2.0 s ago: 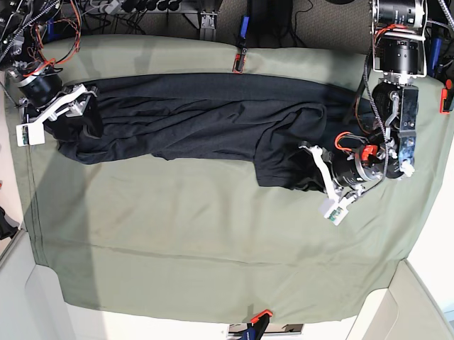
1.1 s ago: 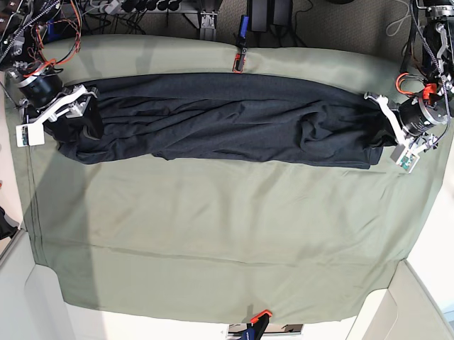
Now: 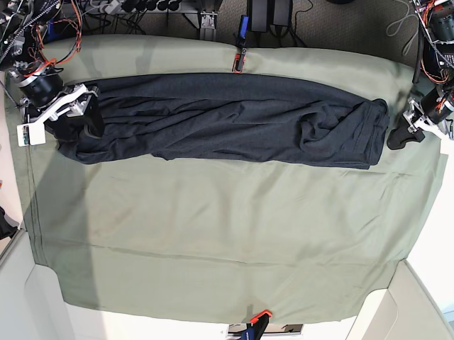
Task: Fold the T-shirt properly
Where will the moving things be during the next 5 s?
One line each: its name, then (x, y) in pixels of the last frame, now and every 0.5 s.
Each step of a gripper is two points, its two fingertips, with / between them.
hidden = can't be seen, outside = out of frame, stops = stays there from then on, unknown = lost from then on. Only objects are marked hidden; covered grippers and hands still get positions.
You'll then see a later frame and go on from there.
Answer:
dark navy T-shirt: (224, 120) (224, 120) (231, 122) (238, 124) (226, 123) (222, 123) (225, 122) (228, 122) (228, 122) (193, 129) (197, 130)
robot's left gripper: (393, 139)/(384, 145) (357, 132)/(348, 134) (370, 140)/(367, 139) (404, 163)/(401, 162) (286, 139)/(284, 136) (261, 141)/(244, 121) (244, 140)/(229, 121) (235, 136)/(223, 117) (261, 138)/(246, 113) (318, 185)/(298, 162) (330, 157)/(310, 137)
robot's right gripper: (87, 141)/(60, 140) (87, 141)/(60, 140) (86, 142)/(59, 141) (86, 142)/(59, 142) (85, 143)/(57, 142) (94, 134)/(71, 130) (154, 128)/(131, 129) (144, 125)/(142, 125) (139, 128)/(137, 128) (81, 146)/(79, 145) (96, 165)/(94, 165)

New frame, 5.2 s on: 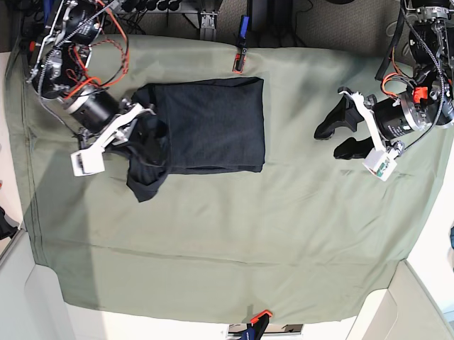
dark navy T-shirt: (199, 131) (210, 129) (213, 127) (215, 124) (215, 124) (219, 129) (224, 136) (230, 137) (235, 137) (236, 135) (235, 132)
robot's left gripper: (329, 151)/(309, 131) (327, 149)/(308, 129) (324, 150)/(305, 130) (273, 111)/(273, 110) (240, 70)/(240, 69) (255, 85)/(254, 84) (277, 130)/(276, 129) (287, 132)/(286, 131) (295, 145)/(295, 144) (275, 166)/(274, 165) (298, 123)/(297, 122)
robot's right gripper: (154, 167)/(152, 167) (256, 131)/(233, 141) (313, 95)/(292, 114) (207, 195)/(207, 195) (145, 195)/(145, 195) (146, 195)/(146, 195) (148, 194)/(148, 194) (166, 179)/(166, 179) (174, 156)/(174, 156) (186, 142)/(186, 142) (141, 181)/(141, 181)

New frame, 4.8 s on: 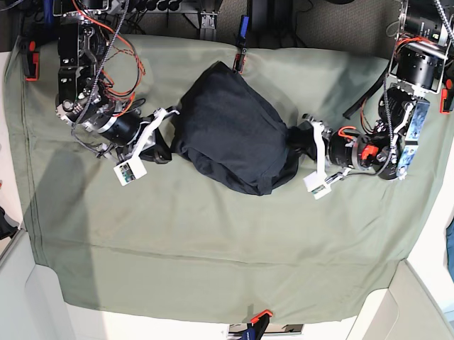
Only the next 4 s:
dark navy T-shirt: (235, 132) (236, 132) (245, 127) (257, 140) (253, 140) stops
robot's left gripper: (285, 139)/(284, 139) (289, 95)/(289, 94) (275, 121)/(275, 120) (270, 165)/(270, 165) (318, 148)/(317, 147) (352, 71)/(352, 70) outside outside unknown
robot's right gripper: (159, 166)/(159, 166) (154, 185)/(153, 185) (203, 150)/(203, 150) (235, 138)/(235, 138) (186, 151)/(186, 151) (116, 78)/(116, 78) outside outside unknown

